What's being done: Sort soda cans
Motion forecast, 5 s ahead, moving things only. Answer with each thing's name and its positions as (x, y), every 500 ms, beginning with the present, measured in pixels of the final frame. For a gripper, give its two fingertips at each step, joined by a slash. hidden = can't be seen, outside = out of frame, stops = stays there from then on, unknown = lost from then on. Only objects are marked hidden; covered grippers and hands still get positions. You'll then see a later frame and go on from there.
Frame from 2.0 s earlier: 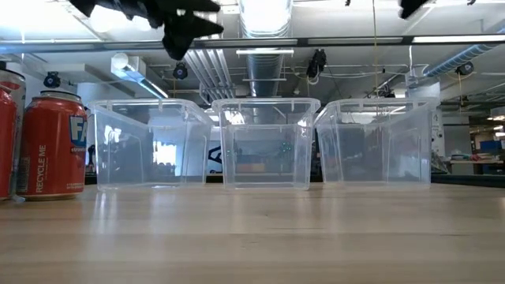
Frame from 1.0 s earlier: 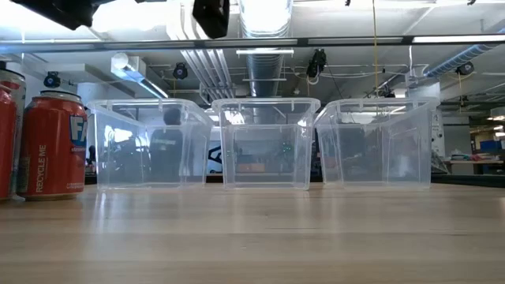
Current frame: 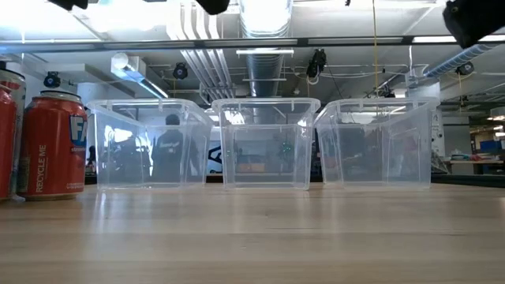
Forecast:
silver Diet Coke can: hidden (383, 21) (371, 77) (360, 127) (353, 155) stops
robot's right gripper: outside outside/(381, 9) (358, 69)/(360, 71) (358, 122)/(359, 123) (347, 149)/(348, 148) (344, 121)/(348, 121) (378, 24)/(371, 48) outside outside outside outside

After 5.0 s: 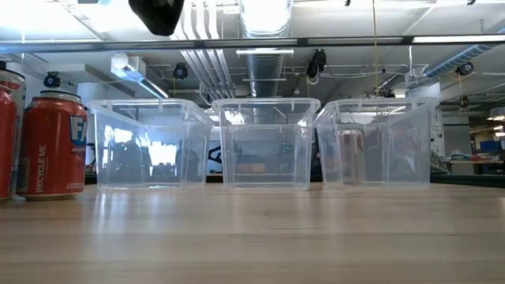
silver Diet Coke can: hidden hidden (438, 14) (383, 32) (352, 68) (363, 108) (374, 147) (377, 156) stops
robot's right gripper: outside outside outside outside/(364, 8) (373, 74)/(370, 80) (386, 116)/(375, 115) (378, 127)/(368, 124) (374, 112)/(367, 107) (371, 119)/(371, 115) (375, 130)/(374, 123) (377, 141)/(376, 131)

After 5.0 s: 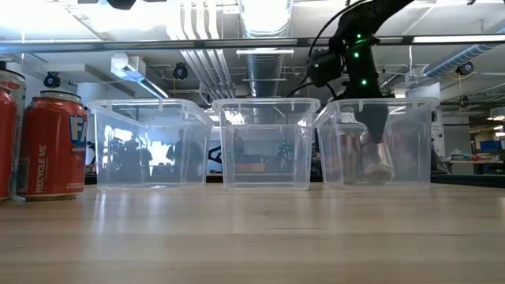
clear plastic bin: (376, 142) (376, 142) (376, 142) (380, 140) (384, 139) stops
robot's right gripper: (377, 141)/(376, 131) (375, 140)/(375, 132) (373, 137)/(372, 129) (376, 137)/(374, 128) (382, 130)/(378, 120) (368, 103)/(368, 106) (367, 105)/(368, 112) (374, 116)/(381, 117) (381, 140)/(383, 140) (377, 144)/(382, 144) (381, 129)/(386, 129)

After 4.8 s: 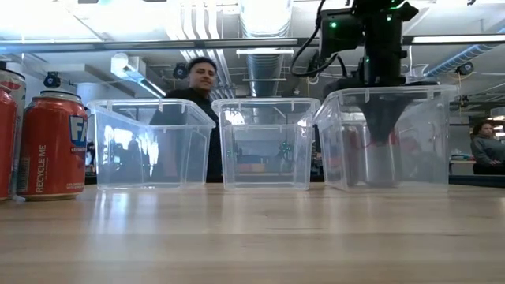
robot's left gripper: outside outside (68, 26)/outside (48, 28)/outside outside outside outside outside outside outside outside
robot's right gripper: (378, 140)/(383, 140) (365, 87)/(369, 89) (381, 47)/(380, 51) (403, 111)/(403, 111) (401, 113)/(401, 113) (381, 87)/(381, 87) (316, 36)/(316, 52) (314, 10)/(303, 59) outside/(293, 48) stops

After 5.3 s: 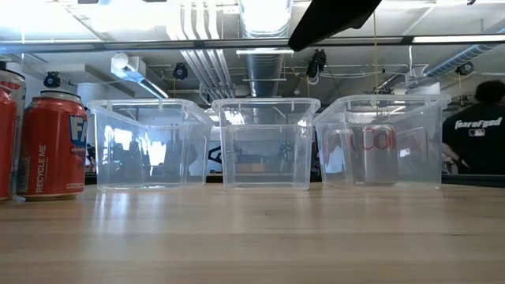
silver Diet Coke can: hidden (2, 32) (227, 73) (251, 113) (267, 140) (267, 140) (276, 140) (293, 140) (297, 117) (326, 31) (354, 58)
robot's left gripper: outside outside (215, 72)/(220, 48) (240, 108)/(245, 86) (182, 55)/(175, 25) (180, 110)/(186, 91) (223, 143)/(238, 131) (226, 143)/(243, 130) (178, 136)/(191, 128) (173, 113)/(185, 91) (180, 78)/(179, 32)
robot's right gripper: outside/(294, 49) outside/(322, 35) (409, 14)/(381, 37) (473, 18)/(412, 51) (341, 18)/(326, 48) (277, 22)/(266, 57) (283, 64)/(265, 86) (294, 99)/(273, 112) (296, 91)/(280, 103) outside/(318, 1) (358, 36)/(356, 42)

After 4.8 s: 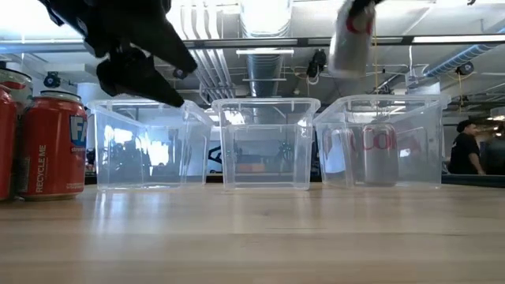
silver Diet Coke can: (352, 38) (358, 87) (363, 126) (366, 145) (366, 152) stops
robot's left gripper: (181, 102)/(191, 70) (172, 55)/outside (171, 49)/outside (169, 50)/outside (141, 62)/(124, 5) outside outside outside outside outside outside
robot's right gripper: (349, 15)/(350, 21) (356, 69)/(353, 74) (356, 103)/(351, 108) (356, 126)/(350, 130) (354, 119)/(348, 125) (318, 50)/(318, 63) (305, 25)/(311, 39) (307, 37)/(317, 52) stops

